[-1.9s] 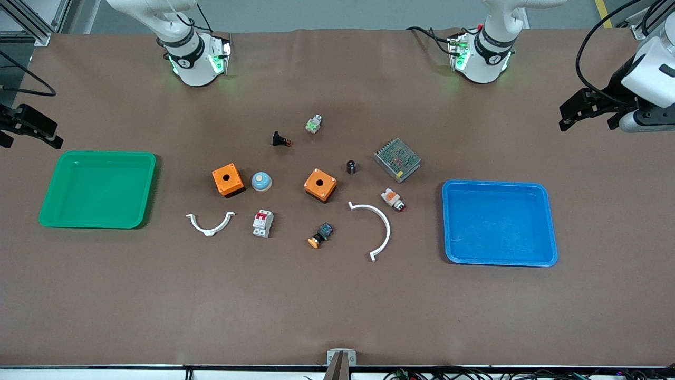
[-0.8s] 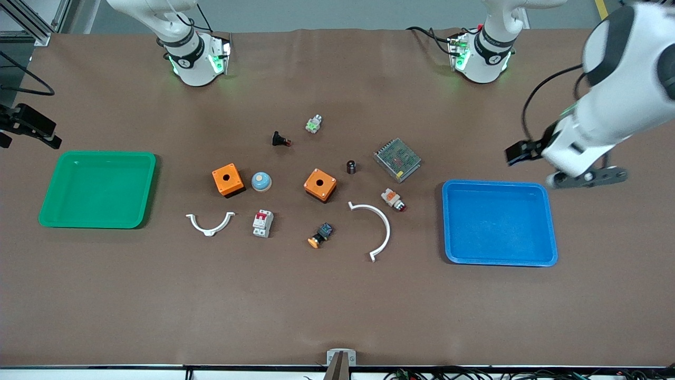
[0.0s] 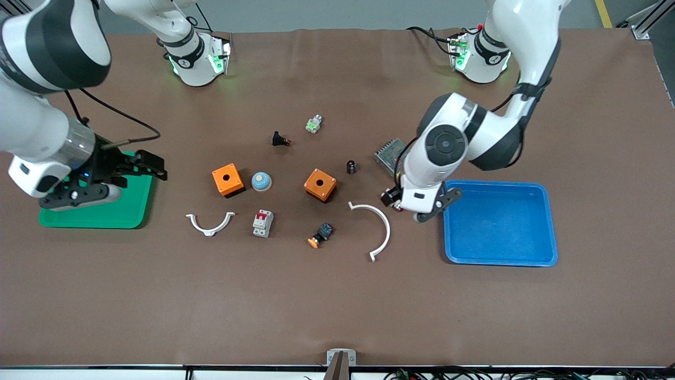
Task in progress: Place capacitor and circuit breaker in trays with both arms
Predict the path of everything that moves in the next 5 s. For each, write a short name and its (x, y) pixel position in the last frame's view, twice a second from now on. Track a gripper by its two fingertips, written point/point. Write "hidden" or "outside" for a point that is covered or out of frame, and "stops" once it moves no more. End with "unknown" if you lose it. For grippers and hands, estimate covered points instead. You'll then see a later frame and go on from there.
white circuit breaker with red switches: (263, 223) (263, 223) (263, 223) (263, 223) (263, 223) (262, 223) (260, 225) (258, 226) (220, 221) (126, 202) (71, 197)
robot's left gripper: (391, 201)/(416, 184) (361, 200)/(383, 183) (346, 186)/(366, 171) (345, 180)/(364, 167) (343, 175)/(360, 163) (343, 173)/(358, 162) (344, 172)/(357, 163) (346, 171)/(354, 165) (365, 182)/(372, 175) (438, 202)/(445, 193) (499, 212)/(506, 205)
robot's right gripper: (128, 183)/(165, 176) (163, 190)/(199, 184) (201, 198)/(236, 194) (236, 209)/(267, 210) (239, 214)/(268, 215) (244, 220)/(272, 222) (247, 221)/(272, 222) (256, 222)/(267, 222) (222, 219)/(235, 220) (116, 200)/(130, 200) (59, 195)/(72, 194)

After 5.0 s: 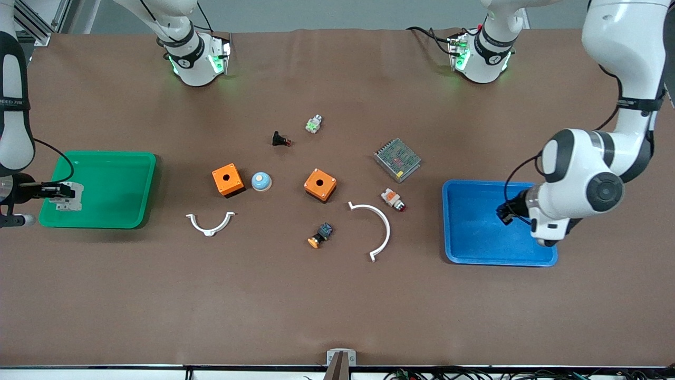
white circuit breaker with red switches: (69, 196) (80, 197) (90, 198) stops
robot's left gripper: (501, 212)/(508, 205) (507, 223)/(514, 217) (502, 223)/(515, 213) (507, 208)/(533, 192) (542, 191)/(578, 180) (571, 185)/(614, 175) (578, 177)/(623, 170) (580, 156)/(622, 150) (567, 150)/(610, 146) (566, 141)/(609, 138) (570, 135)/(616, 132)
robot's right gripper: (59, 195)/(72, 194) (72, 196)/(84, 196) (83, 196)/(94, 197) (79, 194)/(101, 194) (57, 180)/(88, 181) (61, 151)/(96, 152) (66, 146)/(102, 147) (40, 138)/(80, 140) (18, 150)/(61, 153) (20, 158)/(61, 160) (17, 157)/(57, 160)

